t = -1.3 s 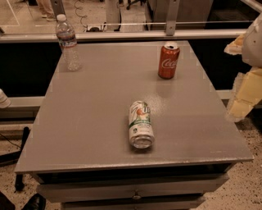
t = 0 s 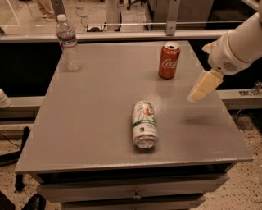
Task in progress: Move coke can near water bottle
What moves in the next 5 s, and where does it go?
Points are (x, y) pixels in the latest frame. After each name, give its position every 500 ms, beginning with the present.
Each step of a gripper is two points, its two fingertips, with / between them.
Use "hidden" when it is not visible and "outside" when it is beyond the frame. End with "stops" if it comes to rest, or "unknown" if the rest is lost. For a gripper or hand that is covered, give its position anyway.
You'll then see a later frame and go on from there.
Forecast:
red coke can: (169, 61) (169, 61) (169, 61) (168, 61) (167, 61) (162, 58) (149, 46) (149, 46) (142, 44) (130, 39) (119, 36)
robot gripper: (190, 99)/(203, 49) (184, 85)/(202, 45) (179, 74)/(196, 46) (169, 71)/(182, 49) (160, 68)/(168, 53) (150, 63)/(155, 52) (138, 50)/(143, 40) (138, 50)/(143, 40) (132, 49)/(137, 39) (119, 43)/(124, 33) (109, 40)/(113, 30)

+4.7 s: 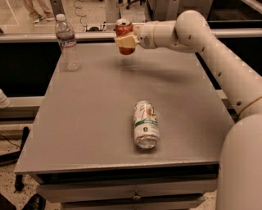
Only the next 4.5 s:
red coke can: (126, 37) (116, 35) (107, 37) (98, 44) (92, 48) (92, 49) stops
robot gripper: (115, 41)/(119, 32) (105, 39)/(109, 30) (97, 41)/(101, 32) (87, 48)/(91, 38) (81, 51)/(86, 42) (81, 54)/(86, 44) (81, 56)/(86, 46) (82, 59)/(87, 47) (83, 66)/(90, 43) (103, 61)/(122, 35)

